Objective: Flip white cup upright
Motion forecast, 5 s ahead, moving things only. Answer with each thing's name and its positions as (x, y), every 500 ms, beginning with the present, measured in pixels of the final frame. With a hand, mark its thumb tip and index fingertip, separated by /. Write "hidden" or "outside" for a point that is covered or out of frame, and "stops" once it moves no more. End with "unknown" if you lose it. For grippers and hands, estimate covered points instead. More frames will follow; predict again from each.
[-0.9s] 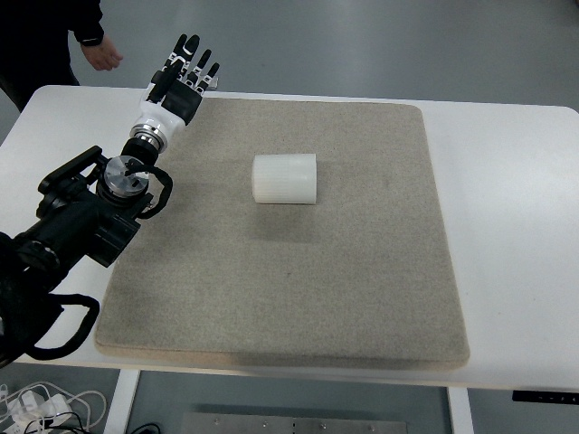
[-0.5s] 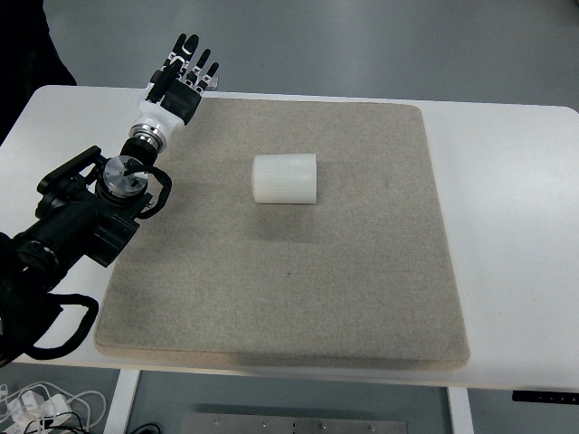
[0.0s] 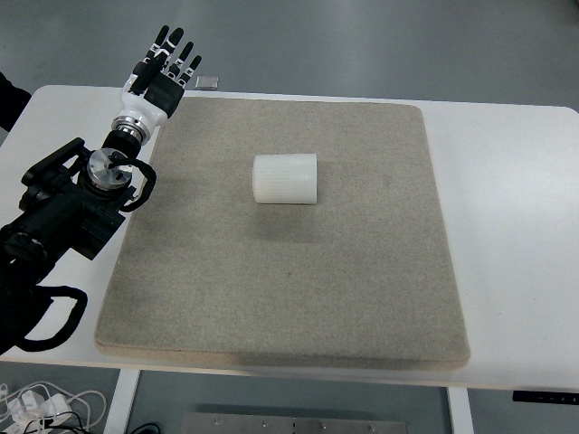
white cup: (284, 179) (284, 179) (284, 179) (284, 179) (284, 179) (284, 179) (285, 180) (282, 177) (277, 155) (282, 106) (276, 88)
black and white robot hand: (180, 29)/(166, 26) (227, 26)/(207, 6) (251, 77)/(253, 36) (275, 128)/(298, 66) (271, 164)/(303, 107) (280, 189)/(319, 136) (286, 201)/(323, 151) (287, 203)/(323, 158) (286, 180)/(316, 136) (294, 123)/(310, 74) (284, 99)/(287, 42)

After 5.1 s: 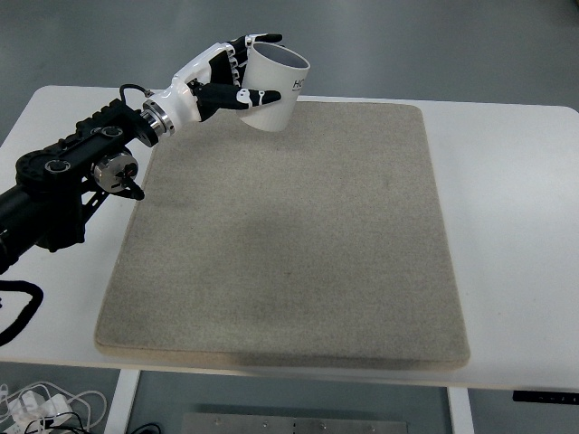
white cup: (273, 87) (266, 105) (277, 136) (280, 153) (280, 154) (283, 151) (279, 152) (276, 156) (273, 159) stops
black and white robot hand: (280, 96)/(280, 37) (272, 115)/(269, 57) (286, 146)/(281, 91) (290, 163)/(283, 110) (290, 164)/(283, 112) (293, 160)/(286, 106) (288, 143)/(272, 85) (267, 79)/(243, 44) (246, 14)/(215, 3) (190, 7)/(151, 4) (168, 30)/(145, 31)

